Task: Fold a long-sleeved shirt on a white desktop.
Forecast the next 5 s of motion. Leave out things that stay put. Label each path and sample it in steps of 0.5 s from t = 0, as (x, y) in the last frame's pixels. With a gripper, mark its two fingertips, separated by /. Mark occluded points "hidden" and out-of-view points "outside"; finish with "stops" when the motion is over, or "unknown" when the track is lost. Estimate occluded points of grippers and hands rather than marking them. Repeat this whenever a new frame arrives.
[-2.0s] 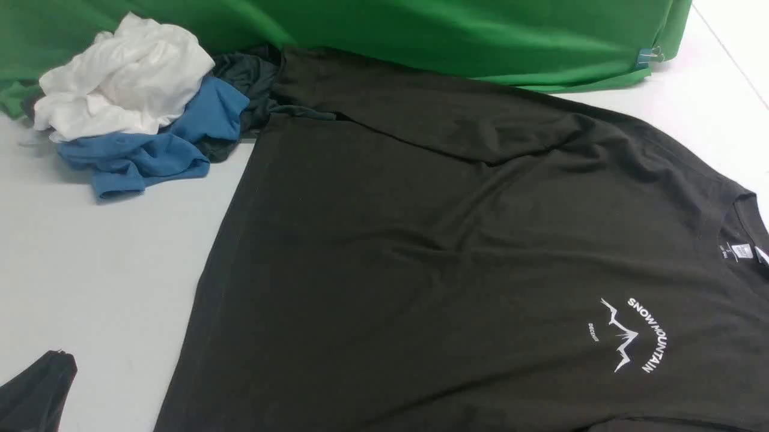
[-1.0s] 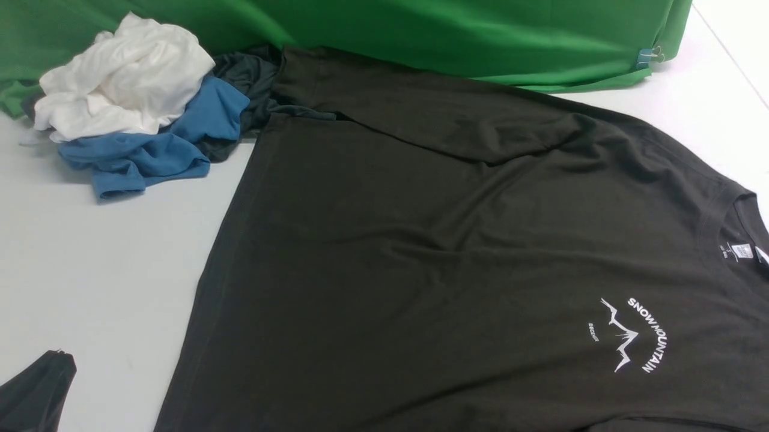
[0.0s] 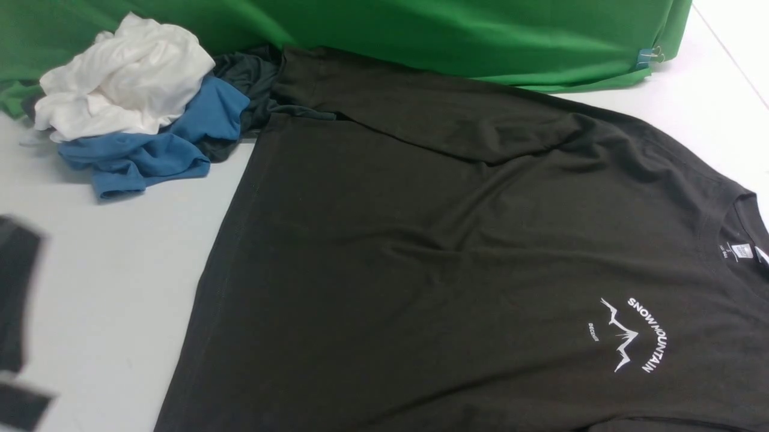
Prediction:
robot's left gripper: (11, 230)/(13, 230) (194, 247)/(196, 247) (112, 204)/(115, 204) (227, 355)/(229, 356) outside outside outside outside outside outside outside
robot's right gripper: outside outside outside outside outside outside outside (698, 424)/(727, 383) outside/(667, 385) (629, 410)/(654, 358) (621, 392)/(648, 341)

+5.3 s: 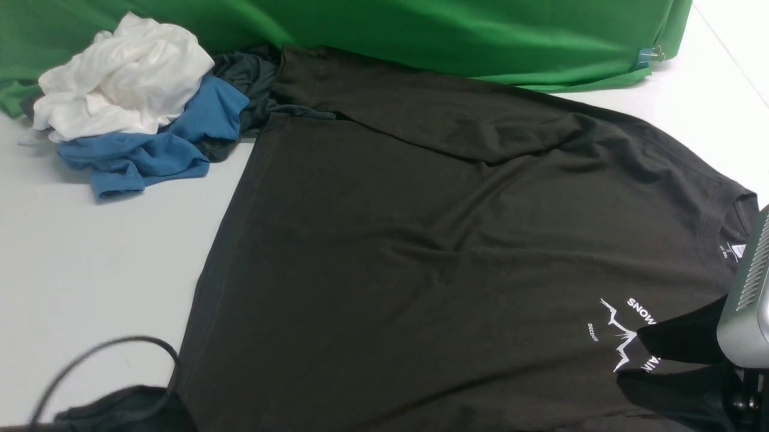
dark long-sleeved shirt: (475, 282) (475, 282) (475, 282) (475, 282) (475, 282) (475, 282) (475, 282) (471, 275) (468, 267) stops
robot's left gripper: outside outside outside outside outside outside outside (276, 337)/(278, 341) (288, 234)/(290, 237) (290, 197)/(292, 200) (292, 197)/(296, 205)
robot's right gripper: (625, 386)/(646, 342) outside outside outside outside outside outside (587, 377)/(588, 373) (556, 330)/(557, 326) (540, 303)/(542, 300) (527, 311)/(537, 292)

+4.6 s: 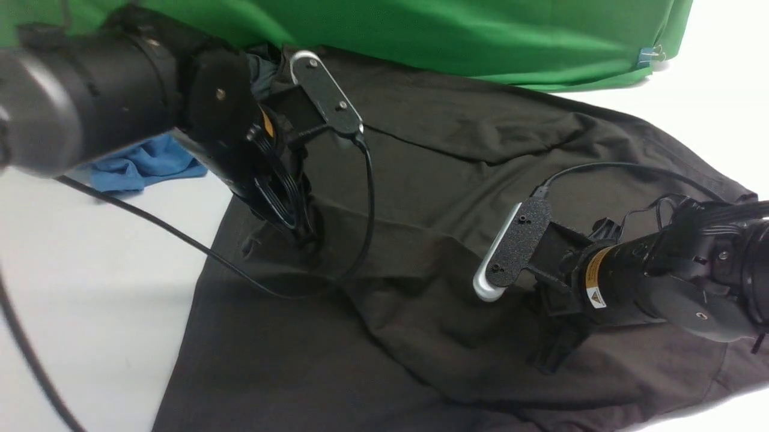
dark long-sleeved shirt: (466, 264) (466, 264) (466, 264) (466, 264) (466, 264) (467, 265) (472, 269) (477, 273) (481, 276) (486, 280) (491, 284)
robot's left gripper: (292, 202)/(294, 206) (287, 189)/(294, 202) (210, 158)/(231, 176) (248, 230)/(264, 241) (260, 239)/(282, 251) (247, 240)/(249, 241) (209, 223)/(211, 225) (193, 207)/(228, 228) (304, 298)/(306, 299) (291, 401)/(292, 402) (277, 416)/(278, 418)
robot's right gripper: (534, 301)/(536, 298) (532, 313)/(550, 284) (621, 295)/(659, 260) (626, 271)/(672, 241) (621, 265)/(667, 235) (621, 265)/(667, 235) (620, 265)/(666, 235) (675, 277)/(728, 257) outside (707, 341)/(753, 361) (737, 399)/(744, 400)

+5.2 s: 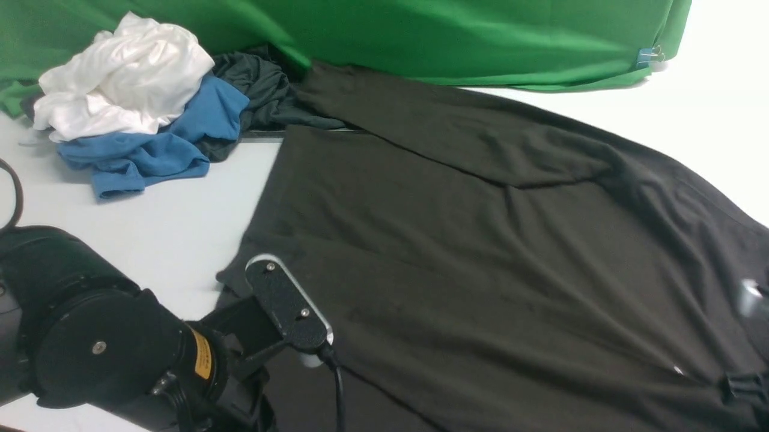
dark long-sleeved shirt: (493, 286) (494, 288) (494, 290) (495, 292) (496, 295) (497, 297) (498, 299) (499, 301) (500, 304) stops
robot's left gripper: outside outside (267, 395)/(268, 397) (247, 328)/(249, 329) (249, 319)/(251, 320) (250, 317)/(251, 318) stops
robot's right gripper: outside outside (687, 158)/(705, 159) (552, 74)/(572, 69) (505, 99)/(535, 88) (500, 118)/(513, 113) (499, 93)/(501, 92) (460, 138)/(462, 137) (445, 199)/(472, 175) (425, 158)/(452, 146) (419, 152)/(432, 147)

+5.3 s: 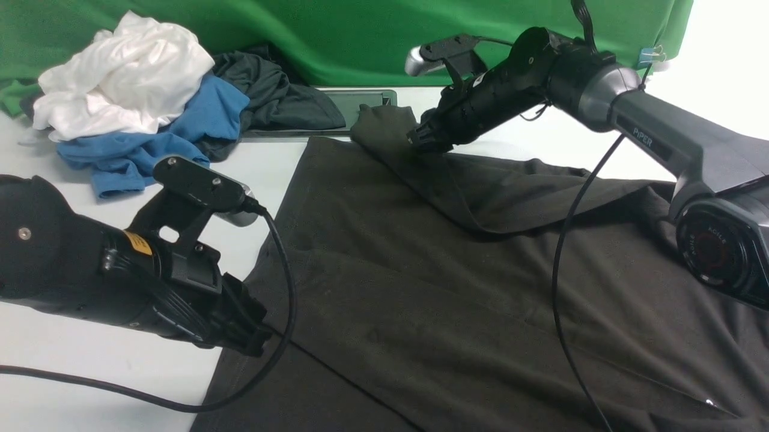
robot's left gripper: (253, 315)/(255, 316) (253, 315)/(255, 316) (253, 314)/(254, 315) (253, 315)/(254, 315) (256, 314)/(257, 315) (256, 314)/(257, 315) (256, 315)/(257, 316) (256, 315)/(257, 316) (254, 331)/(255, 332) stops
robot's right gripper: (415, 141)/(429, 137) (415, 130)/(441, 123) (430, 136)/(432, 136) (425, 98)/(428, 97) (414, 145)/(436, 139) (416, 139)/(418, 139) (418, 122)/(420, 121) (393, 154)/(395, 153) (324, 174)/(346, 166) (419, 144)/(454, 148) (405, 157)/(439, 167)

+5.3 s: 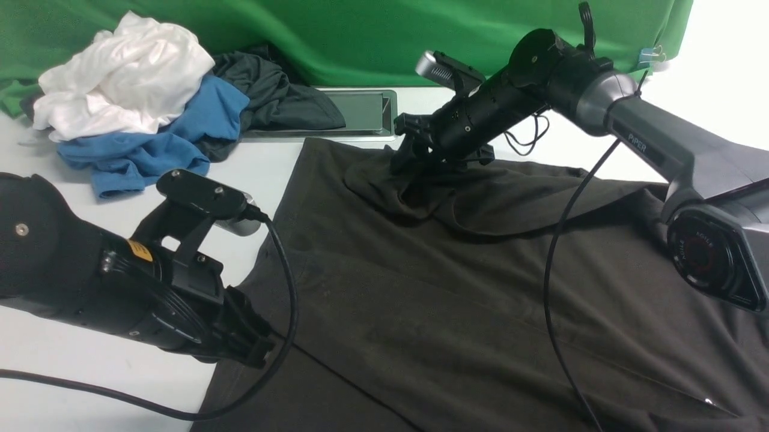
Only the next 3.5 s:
robot's left gripper: (258, 332)/(259, 333) (258, 332)/(259, 333) (257, 335)/(259, 336) (245, 316)/(247, 317) (224, 257)/(225, 258) (277, 215)/(299, 221) (323, 211)/(326, 214) (317, 237)/(318, 238)
robot's right gripper: (394, 160)/(415, 169) (396, 148)/(403, 150) (345, 157)/(352, 158) (268, 189)/(291, 192) (434, 159)/(445, 151) (485, 192)/(500, 175) (619, 198)/(649, 203) (586, 186)/(611, 200)

